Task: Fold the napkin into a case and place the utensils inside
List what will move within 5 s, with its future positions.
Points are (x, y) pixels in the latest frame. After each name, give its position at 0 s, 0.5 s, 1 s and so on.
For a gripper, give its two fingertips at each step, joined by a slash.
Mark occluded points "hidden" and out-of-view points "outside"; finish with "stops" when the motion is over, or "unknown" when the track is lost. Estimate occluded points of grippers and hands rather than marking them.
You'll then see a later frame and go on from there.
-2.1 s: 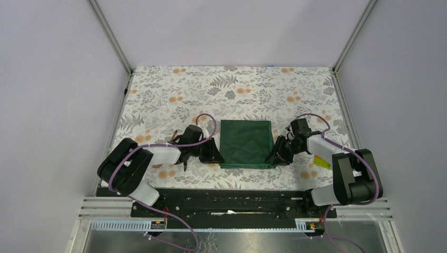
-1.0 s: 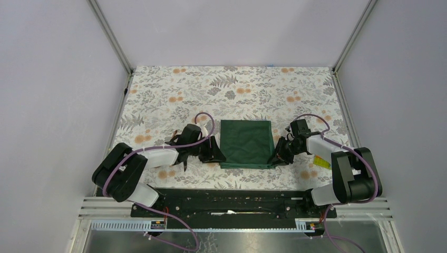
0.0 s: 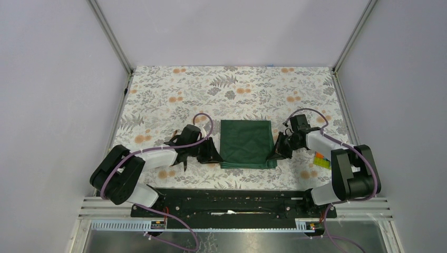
robot's left gripper: (219, 161)/(222, 160) (221, 166)/(223, 165) (222, 166)/(223, 165) (222, 166)/(223, 166) (219, 166)/(223, 165) (217, 166)/(220, 166) (221, 159)/(224, 159) (230, 155)/(231, 155) (227, 159)/(228, 159) stops
robot's right gripper: (268, 158)/(268, 158) (246, 144)/(246, 144) (231, 129)/(231, 129) (227, 126)/(227, 126) (225, 126)/(225, 126) (225, 125)/(225, 125) (224, 124)/(225, 125) (223, 123)/(226, 125) (224, 119)/(232, 124) (229, 133)/(235, 138) (249, 121)/(254, 128)

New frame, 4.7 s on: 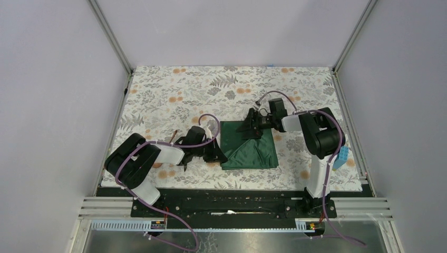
robot's left gripper: (227, 160)/(227, 160) (226, 160)/(227, 160) (227, 145)/(233, 144) (228, 129)/(231, 128) (223, 125)/(227, 124) (225, 123)/(226, 123) (224, 126)/(224, 126) stops
robot's right gripper: (236, 131)/(242, 137) (255, 116)/(259, 123) (256, 108)/(264, 116) (254, 139)/(260, 143) (255, 142)/(260, 146) (255, 142)/(260, 146) (252, 129)/(257, 133) (249, 124)/(254, 128) (250, 118)/(255, 123) (261, 114)/(264, 120) (262, 107)/(269, 114)

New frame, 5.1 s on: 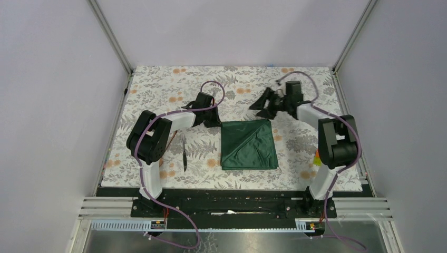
robot's left gripper: (221, 125)/(221, 125) (221, 125)/(221, 125) (221, 125)/(221, 125) (221, 125)/(221, 125) (219, 126)/(223, 125) (198, 112)/(208, 110) (179, 121)/(190, 118) stops
robot's right gripper: (249, 108)/(256, 114) (217, 141)/(221, 146) (220, 156)/(224, 160) (224, 156)/(233, 157) (233, 159)/(244, 159) (228, 156)/(240, 155) (215, 159)/(222, 157) (219, 163)/(226, 161) (221, 164)/(225, 162) (222, 166)/(227, 164) (225, 165)/(225, 165)

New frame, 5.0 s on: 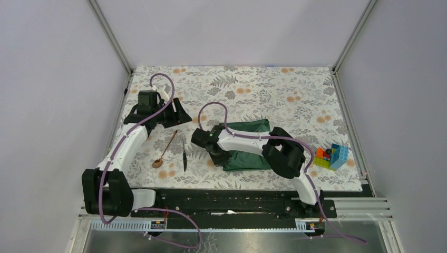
dark green napkin: (247, 146) (248, 146) (249, 146) (250, 147) (249, 147) (216, 135) (209, 136) (228, 144) (234, 142) stops
robot's left gripper: (181, 122)/(191, 119) (193, 130)/(201, 124) (215, 141)/(220, 130) (221, 136)/(224, 129) (222, 131)/(222, 131) (205, 105)/(205, 105) (230, 111)/(230, 111) (250, 121)/(250, 121) (249, 120)/(262, 121) (245, 162)/(255, 167) (249, 165)/(253, 167)
robot's right gripper: (225, 164)/(225, 164) (229, 165)/(229, 165) (230, 160)/(230, 160) (231, 161)/(231, 161) (230, 162)/(230, 162) (202, 152)/(202, 152) (232, 156)/(232, 156) (252, 162)/(252, 162) (257, 161)/(265, 164) (256, 165)/(259, 167) (256, 167)/(257, 167)

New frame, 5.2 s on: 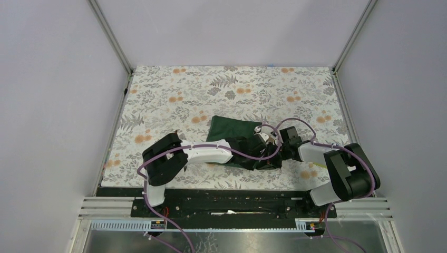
robot's left gripper: (250, 165)/(251, 166) (255, 165)/(257, 167) (251, 159)/(260, 165) (234, 155)/(243, 159) (229, 152)/(238, 155) (214, 144)/(223, 145) (204, 139)/(214, 139) (177, 129)/(192, 127) (173, 132)/(188, 130) (170, 134)/(185, 132) (168, 134)/(183, 132)
robot's right gripper: (257, 168)/(257, 168) (257, 167)/(258, 168) (258, 166)/(266, 170) (255, 164)/(260, 167) (257, 167)/(257, 167) (264, 162)/(264, 162) (259, 138)/(271, 137) (212, 160)/(228, 158) (213, 162)/(221, 161) (215, 165)/(223, 163) (219, 164)/(221, 163)

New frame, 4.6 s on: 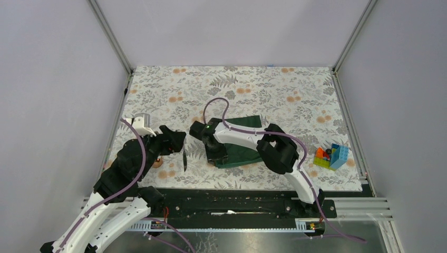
dark green napkin: (240, 141) (240, 142) (241, 142) (243, 142) (245, 142) (245, 142) (245, 142) (247, 143) (252, 144) stops
robot's left gripper: (170, 134)/(185, 132) (168, 134)/(183, 132) (178, 139)/(195, 135) (197, 137)/(211, 127) (213, 141)/(222, 129) (214, 135)/(219, 128) (219, 128)/(223, 123) (218, 127)/(218, 127) (223, 124)/(225, 124) (221, 124)/(235, 121) (221, 128)/(228, 124)
robot's right gripper: (216, 165)/(223, 163) (220, 163)/(220, 163) (222, 163)/(222, 163) (228, 158)/(228, 158) (232, 157)/(232, 157) (232, 158)/(232, 158) (232, 159)/(232, 159) (236, 161)/(236, 161) (245, 162)/(245, 162) (250, 165)/(250, 165) (251, 165)/(251, 165)

